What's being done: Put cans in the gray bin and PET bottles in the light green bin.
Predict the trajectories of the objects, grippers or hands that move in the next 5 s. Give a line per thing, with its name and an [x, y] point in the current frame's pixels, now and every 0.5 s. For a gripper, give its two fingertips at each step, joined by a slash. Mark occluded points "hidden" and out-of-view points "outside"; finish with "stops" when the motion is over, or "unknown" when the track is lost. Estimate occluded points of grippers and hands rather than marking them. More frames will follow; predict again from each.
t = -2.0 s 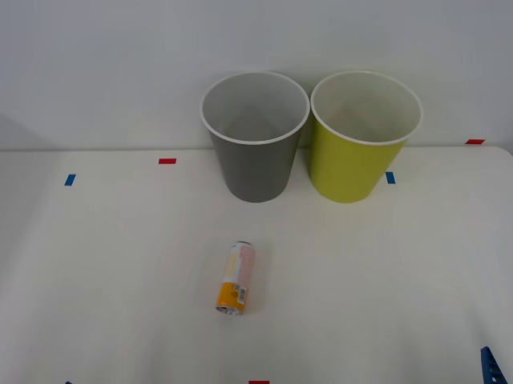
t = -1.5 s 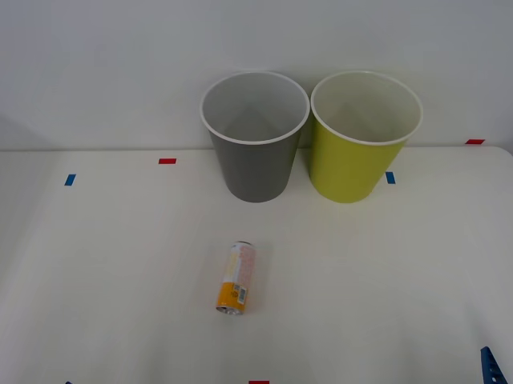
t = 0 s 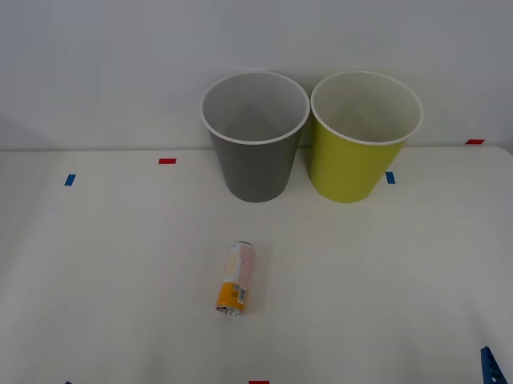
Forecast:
robot's left gripper: outside outside outside [91, 357]/[28, 339] [125, 332]/[70, 306] [146, 311]/[96, 282] [150, 303]/[103, 272] [156, 297]/[111, 270] [168, 279]/[123, 253] [190, 271]/[143, 254] [206, 257]/[157, 243]

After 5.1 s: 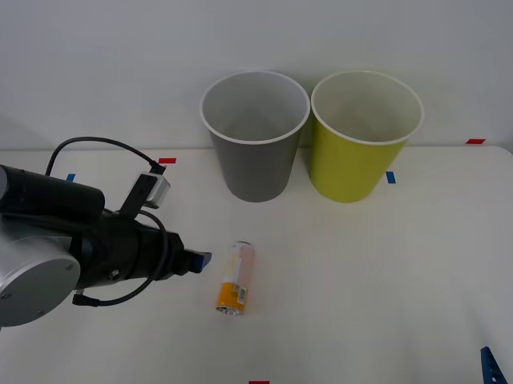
robot's left gripper: [208, 257]/[159, 242] [227, 251]/[179, 245] [240, 252]/[190, 246] [253, 250]/[204, 244] [258, 251]/[209, 244] [262, 252]/[214, 246] [264, 252]/[215, 245] [266, 252]/[217, 246] [258, 262]/[210, 260] [257, 265]/[208, 263] [262, 262]/[213, 260]

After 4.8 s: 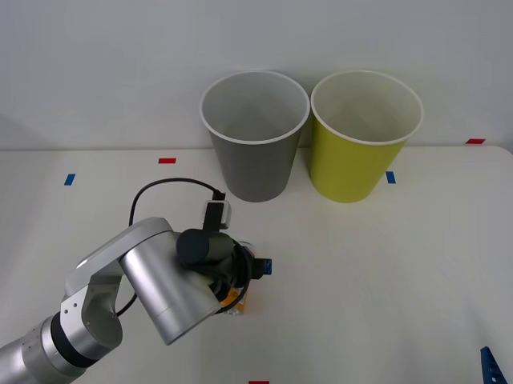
orange and white drink can: [236, 278] [236, 278] [236, 278] [236, 278] [236, 278] [236, 278] [237, 275] [230, 263] [203, 242] [163, 215] [121, 165]
robot's left gripper: [259, 263]/[211, 260] [268, 263]/[220, 261] [268, 265]/[220, 262] [269, 265]/[222, 261] [271, 265]/[224, 261] [261, 267]/[230, 264] [245, 265]/[244, 264] [235, 241]/[234, 241] [215, 222]/[214, 222] [166, 190]/[165, 189] [136, 148]/[134, 147]

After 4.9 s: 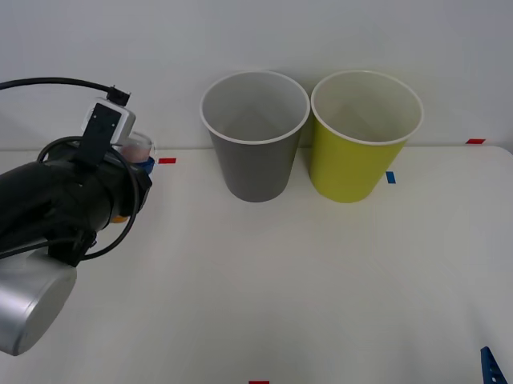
orange and white drink can: [127, 178] [106, 130] [131, 88] [159, 47] [188, 11] [222, 10] [248, 12] [256, 20] [263, 28] hidden hidden
robot's left gripper: [140, 156]/[139, 156] [124, 116]/[122, 115] [126, 65]/[124, 63] [157, 6]/[155, 5] outside outside outside outside outside [293, 2]/outside [300, 3]/outside

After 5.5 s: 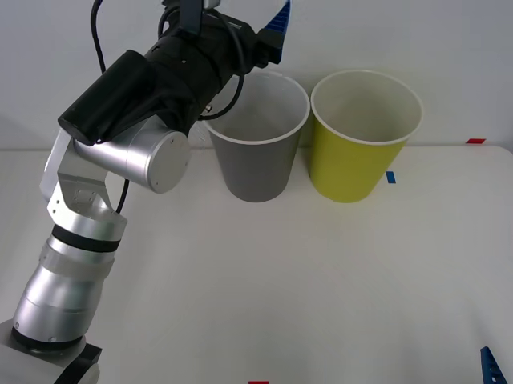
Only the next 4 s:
robot's left gripper: [286, 5]/outside [220, 28]/[150, 4] [149, 88]/[75, 70] [103, 158]/[26, 148] [92, 207]/[14, 199] [86, 233]/[8, 228] [88, 299]/[12, 295] [81, 345]/outside [81, 351]/outside

